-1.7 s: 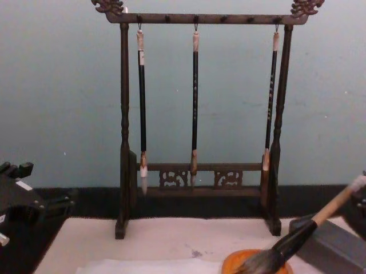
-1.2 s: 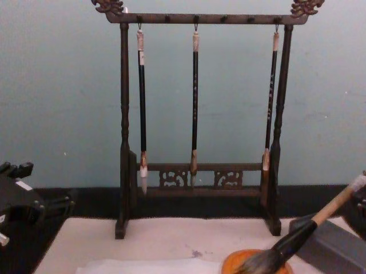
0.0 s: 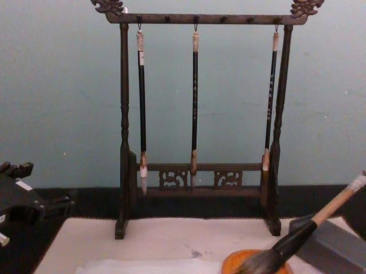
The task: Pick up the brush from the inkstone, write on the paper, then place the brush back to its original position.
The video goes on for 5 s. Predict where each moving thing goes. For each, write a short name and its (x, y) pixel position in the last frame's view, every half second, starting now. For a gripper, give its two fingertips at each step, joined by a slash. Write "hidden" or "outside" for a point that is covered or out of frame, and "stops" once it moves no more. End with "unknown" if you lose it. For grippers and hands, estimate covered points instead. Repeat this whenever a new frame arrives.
large calligraphy brush: (295, 236) (295, 236) (295, 236) (295, 236) (295, 236) (295, 236) (295, 236) (289, 227) (286, 197) (264, 175) (261, 166)
robot's right gripper: outside outside (364, 180)/outside (330, 171)/(348, 208) (331, 174)/(346, 206) (335, 183)/(342, 198) (338, 188)/(342, 194) (331, 173)/(334, 179) (330, 133)/(333, 140) (277, 93)/(282, 96) (248, 90)/(254, 88)

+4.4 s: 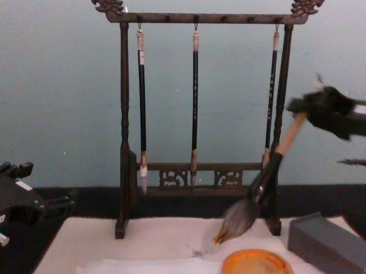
large calligraphy brush: (265, 178) (260, 167) (262, 165) (263, 163) (245, 158) (186, 154) (154, 184) (178, 201) (200, 196) (186, 208) (164, 227)
robot's right gripper: (295, 104)/(300, 109) (247, 91)/(253, 89) (252, 87)/(258, 85) (251, 87)/(258, 86) (236, 82)/(242, 81) (163, 70)/(171, 68) (128, 99)/(135, 97) (153, 118)/(161, 115) (181, 116)/(188, 112) (141, 106)/(149, 103) (136, 132)/(144, 129)

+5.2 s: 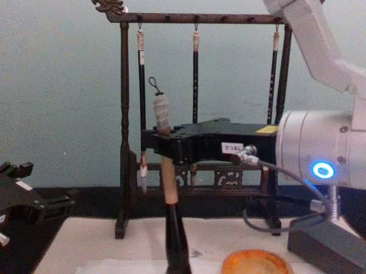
large calligraphy brush: (176, 224) (205, 216) (178, 186) (138, 205) (166, 230) (197, 227) (202, 216) (194, 166) (239, 131) (288, 164) (313, 181)
robot's right gripper: (147, 133)/(155, 130) (175, 131)/(183, 127) (154, 101)/(162, 98) (105, 112)/(114, 109) (134, 138)/(142, 135) (172, 139)/(179, 136) (180, 131)/(188, 128) (181, 80)/(189, 78) (231, 46)/(239, 46) (323, 71)/(329, 76) (362, 96)/outside

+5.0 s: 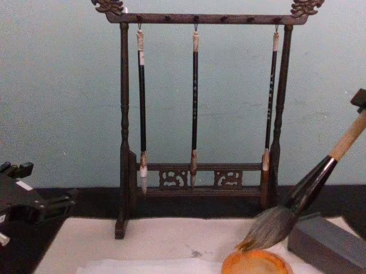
large calligraphy brush: (313, 181) (311, 190) (309, 200) (303, 214) (299, 221) (297, 223) (297, 228) (298, 233) stops
robot's right gripper: (362, 96)/outside (357, 98)/(362, 104) (352, 124)/(356, 131) (343, 147)/(347, 153) (328, 157)/(332, 163) (327, 165)/(330, 171) (328, 171)/(332, 177) (340, 184)/(343, 191) (343, 188)/(346, 194) (340, 184)/(343, 190) (338, 180)/(344, 194)

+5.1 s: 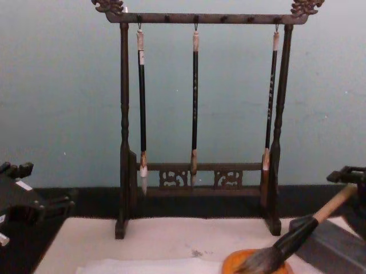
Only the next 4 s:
robot's right gripper: (336, 178)/(345, 196) (333, 170)/(349, 205) (343, 158)/(362, 198) outside (346, 153)/outside (356, 190)/outside (355, 201)/outside stops

